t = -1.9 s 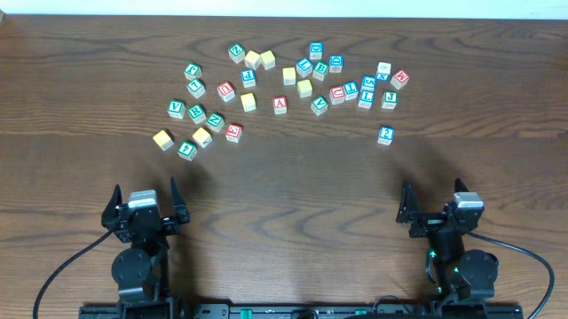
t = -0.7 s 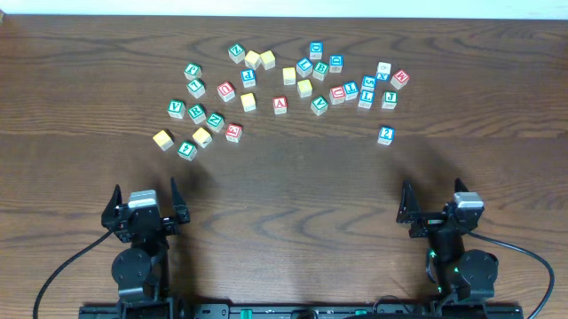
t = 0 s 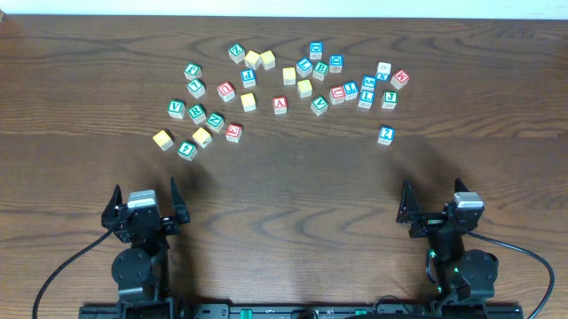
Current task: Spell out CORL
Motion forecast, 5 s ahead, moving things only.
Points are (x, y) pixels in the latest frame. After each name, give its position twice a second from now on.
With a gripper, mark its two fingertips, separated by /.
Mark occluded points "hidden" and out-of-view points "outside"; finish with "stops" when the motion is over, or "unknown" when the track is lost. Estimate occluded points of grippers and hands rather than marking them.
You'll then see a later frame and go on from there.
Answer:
robot's left gripper: (122, 188)/(171, 180) (121, 189)/(170, 180) (122, 168)/(172, 162) (134, 145)/(182, 142) (134, 136)/(182, 133) (135, 137)/(182, 132) (135, 137)/(182, 132) (135, 137)/(182, 131) (117, 110)/(168, 100) (119, 95)/(169, 85) (120, 94)/(169, 84)
robot's right gripper: (406, 182)/(453, 180) (406, 182)/(453, 180) (406, 182)/(453, 180) (406, 182)/(453, 180) (406, 182)/(453, 180) (406, 182)/(453, 180) (397, 186)/(443, 178) (401, 153)/(453, 138) (396, 104)/(443, 94) (389, 103)/(433, 97) (391, 102)/(429, 100)

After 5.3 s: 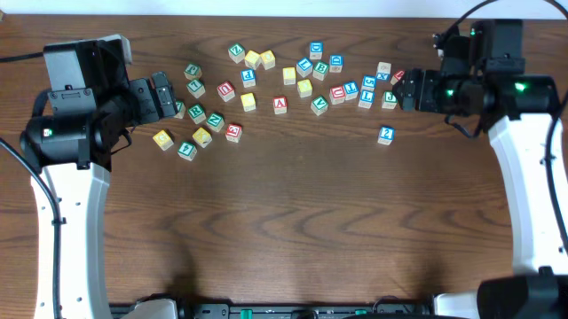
robot's left gripper: (121, 98)/(170, 88) (127, 89)/(174, 78) (150, 96)/(194, 84) (150, 95)/(192, 82) (175, 72)/(219, 63) (221, 83)/(259, 77) (231, 93)/(260, 86) (234, 92)/(257, 85) (239, 95)/(262, 88) (238, 98)/(259, 92) (242, 102)/(255, 98)
robot's right gripper: (394, 88)/(430, 92) (377, 83)/(414, 86) (375, 84)/(414, 88) (374, 86)/(415, 89) (373, 87)/(415, 91) (373, 92)/(415, 96) stops

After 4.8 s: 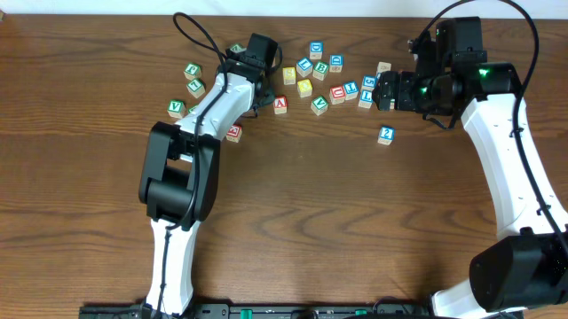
yellow C letter block: hidden hidden hidden (254, 123) (257, 137) (263, 145) (266, 144) (265, 142) (264, 143) hidden hidden
robot's left gripper: (240, 100)/(257, 95) (244, 101)/(253, 98) (242, 97)/(252, 95) (246, 115)/(257, 114) (251, 142)/(261, 142) (263, 145)/(273, 146) (261, 139)/(271, 140) (261, 139)/(271, 139) (260, 141)/(269, 141) (256, 147)/(268, 148) (255, 147)/(268, 147)

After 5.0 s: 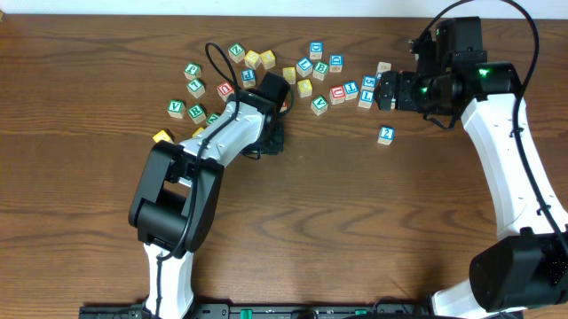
red E letter block: hidden hidden (233, 133) hidden hidden hidden hidden hidden (237, 113) stops
robot's left gripper: (255, 147)/(268, 147) (248, 134)/(265, 133) (217, 122)/(223, 120) (226, 144)/(228, 144) (230, 146)/(232, 145) (235, 129)/(237, 129) (236, 122)/(239, 122) (226, 106)/(231, 104) (185, 106)/(193, 104) (169, 94)/(180, 91) (166, 96)/(183, 90)

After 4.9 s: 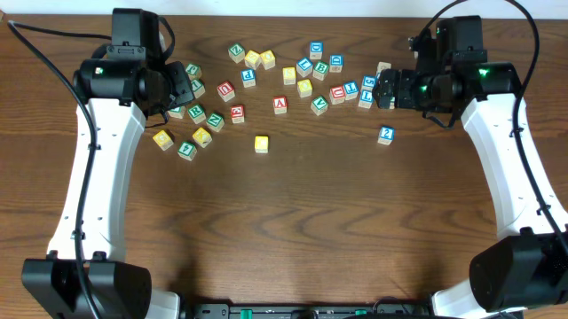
robot's left gripper: (167, 95)/(182, 91) (162, 97)/(190, 88) stops
robot's right gripper: (373, 91)/(415, 95) (372, 87)/(413, 91) (354, 70)/(393, 69) (308, 69)/(340, 64) (288, 85)/(311, 78) (291, 83)/(314, 77) (292, 89)/(312, 84) (295, 87)/(309, 84) (297, 88)/(308, 85) (299, 87)/(307, 85) (301, 79)/(309, 77)

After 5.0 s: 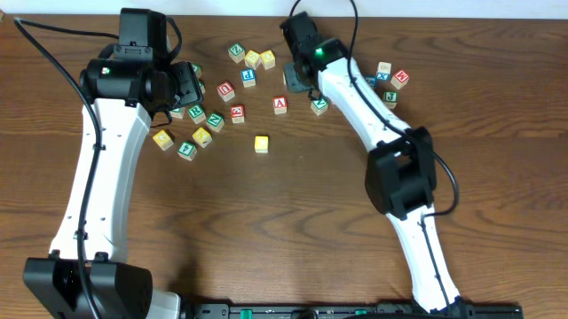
yellow O letter block: hidden (311, 89) (303, 120) (294, 127) (285, 134) (277, 141) stops
robot's left gripper: (162, 97)/(192, 88) (162, 97)/(192, 88) (162, 95)/(192, 86) (162, 95)/(192, 86) (162, 95)/(192, 86) (162, 95)/(192, 86) (162, 95)/(192, 86) (162, 95)/(192, 86) (162, 95)/(192, 86) (168, 96)/(198, 88) (176, 100)/(205, 92)
robot's right gripper: (301, 79)/(309, 77) (307, 87)/(316, 85) (297, 118)/(305, 116) (280, 136)/(288, 134) (275, 138)/(283, 136) (273, 139)/(282, 137) (272, 145)/(288, 142) (272, 143)/(288, 140) (296, 126)/(313, 124) (300, 141)/(315, 139) (294, 149)/(308, 147)

